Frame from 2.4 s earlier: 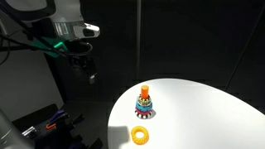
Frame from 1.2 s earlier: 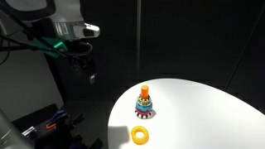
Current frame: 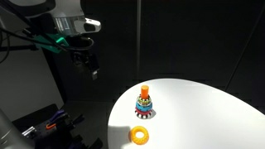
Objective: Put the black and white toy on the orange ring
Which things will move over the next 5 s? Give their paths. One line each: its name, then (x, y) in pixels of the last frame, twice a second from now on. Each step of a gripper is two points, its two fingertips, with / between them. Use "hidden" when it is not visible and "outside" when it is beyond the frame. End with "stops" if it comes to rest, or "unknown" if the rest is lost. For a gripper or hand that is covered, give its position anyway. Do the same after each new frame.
gripper: (93, 80)/(81, 73) (103, 72)/(92, 65) (115, 74)/(104, 65) (121, 77)/(111, 67) (121, 79)/(112, 69) (127, 90)/(118, 79) (133, 97)/(125, 86) (138, 97)/(130, 87) (144, 97)/(135, 88) (148, 100)/(139, 90) (148, 100)/(139, 91)

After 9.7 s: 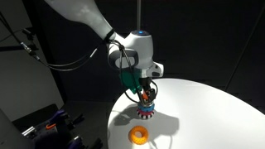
gripper: (149, 102)/(141, 92) (149, 102)/(141, 92) (149, 102)/(141, 92) (149, 102)/(141, 92) (149, 102)/(141, 92) (148, 102)/(142, 94) (148, 98)/(145, 95) (148, 99)/(145, 95) (150, 104)/(142, 94) (149, 106)/(140, 96) (150, 104)/(141, 94)

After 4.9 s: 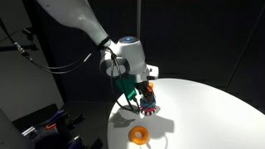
black and white ring with green underside: (148, 96) (148, 96) (148, 96) (148, 96) (148, 96) (149, 96) (150, 95) (153, 89) (155, 85) (157, 80) (158, 81)
gripper: (150, 104)/(141, 94) (151, 103)/(142, 93) (151, 101)/(142, 92) (152, 100)/(143, 91) (153, 98)/(144, 90) (153, 97)/(145, 91) (154, 97)/(146, 91) (157, 94)/(149, 88) (158, 86)/(151, 81) (161, 80)/(153, 75) (163, 84)/(155, 78)

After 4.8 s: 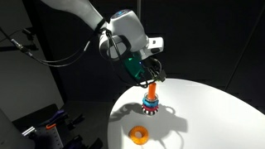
black and white ring with green underside: (158, 77) (157, 86) (151, 100) (146, 114) (141, 125) (141, 132) stops
gripper: (163, 81)/(155, 75) (162, 92)/(155, 84) (155, 107)/(148, 97) (149, 118)/(143, 108) (145, 131)/(139, 120) (145, 137)/(138, 126) (144, 139)/(138, 127) (144, 139)/(136, 124) (140, 133)/(132, 118) (136, 120)/(128, 106) (128, 103)/(120, 92)

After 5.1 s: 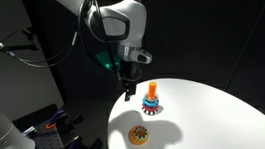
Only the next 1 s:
gripper: (126, 101)/(118, 90) (120, 85)/(112, 76) (119, 69)/(110, 61)

